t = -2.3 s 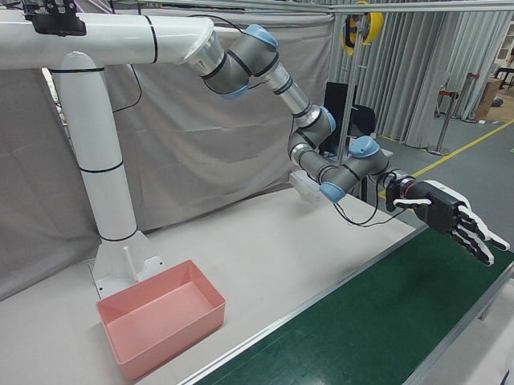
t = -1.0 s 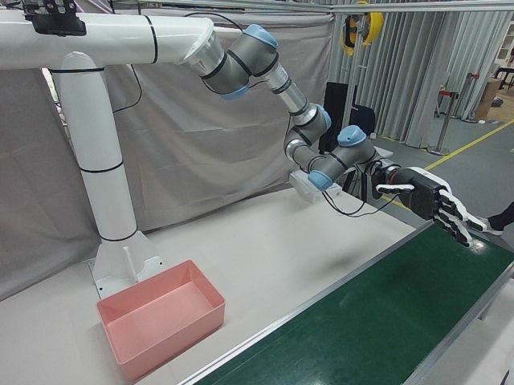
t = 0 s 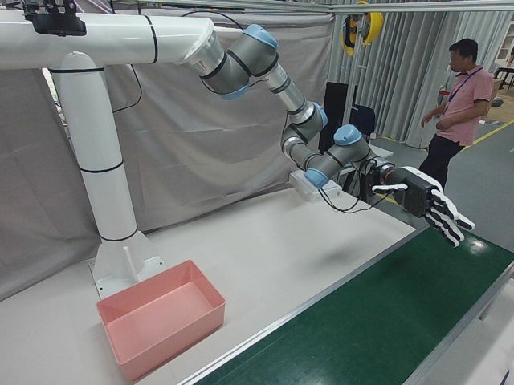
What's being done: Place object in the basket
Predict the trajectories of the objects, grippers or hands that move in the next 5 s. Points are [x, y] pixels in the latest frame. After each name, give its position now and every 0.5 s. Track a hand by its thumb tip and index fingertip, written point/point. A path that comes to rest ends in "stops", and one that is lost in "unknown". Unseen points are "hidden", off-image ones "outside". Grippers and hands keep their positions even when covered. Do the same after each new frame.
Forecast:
five-fingered robot hand: [373, 188]/[474, 227] [384, 216]/[482, 254] [385, 228]/[484, 266] [383, 233]/[483, 271] [383, 235]/[485, 271] [382, 237]/[486, 272] [373, 245]/[475, 285] [365, 253]/[464, 298] stops

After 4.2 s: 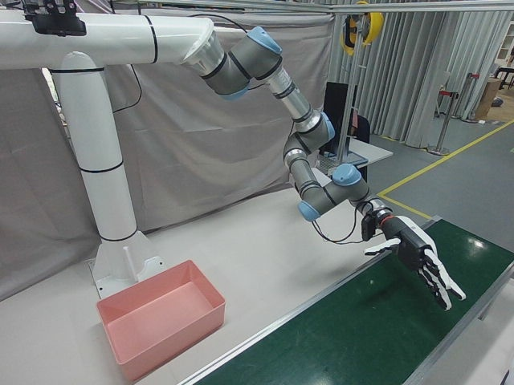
yellow banana bunch: hidden hidden hidden hidden hidden [214, 383] [222, 383] [235, 383] [248, 383] [258, 383] [268, 383]

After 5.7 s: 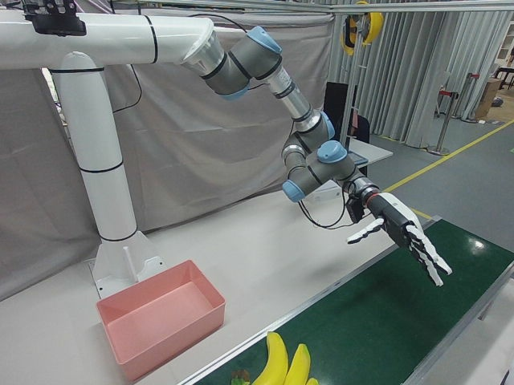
yellow banana bunch: [279, 379] [289, 373] [298, 368] [307, 363] [315, 358] [323, 353] [331, 349] [331, 344] [326, 338] [319, 331] [287, 309]
five-fingered robot hand: [348, 241]/[451, 273] [336, 248]/[441, 283] [325, 258]/[427, 296] [315, 269]/[409, 311] [308, 282]/[394, 322] [303, 294]/[381, 332] [297, 307]/[367, 342] [302, 309]/[357, 339] [312, 305]/[348, 331] [317, 299]/[337, 321] [289, 278]/[310, 300]

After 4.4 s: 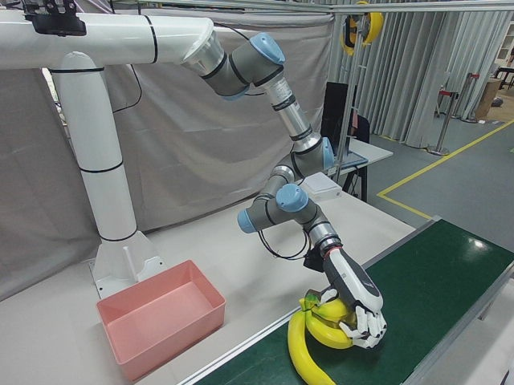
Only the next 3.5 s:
yellow banana bunch: [323, 334] [292, 312] [255, 293] [199, 285] [165, 280] [145, 281] [148, 295] [150, 309]
five-fingered robot hand: [320, 302]/[341, 324] [293, 281]/[313, 303] [261, 263]/[279, 286] [214, 261]/[219, 285] [183, 261]/[179, 285] [162, 259]/[153, 286] [158, 246]/[150, 290] [153, 233]/[146, 294]

